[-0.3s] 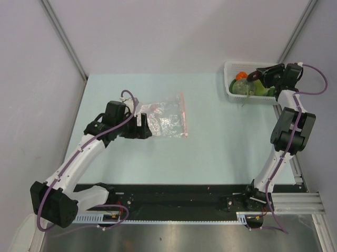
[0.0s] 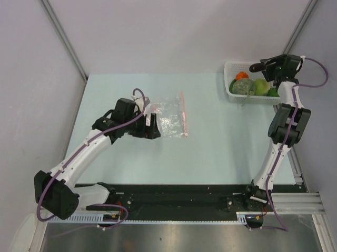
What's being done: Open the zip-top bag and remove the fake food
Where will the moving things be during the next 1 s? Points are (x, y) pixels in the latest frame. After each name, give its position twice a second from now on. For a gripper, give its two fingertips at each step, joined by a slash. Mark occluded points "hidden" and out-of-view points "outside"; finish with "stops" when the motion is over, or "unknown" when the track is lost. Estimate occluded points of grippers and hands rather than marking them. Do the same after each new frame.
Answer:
purple toy eggplant: (261, 66) (260, 77) (260, 77)
robot's left gripper: (145, 132)/(160, 135) (154, 130)/(169, 134) (165, 136)/(179, 141)
robot's right gripper: (262, 61)/(263, 71) (256, 70)/(260, 81) (208, 95)/(223, 102)

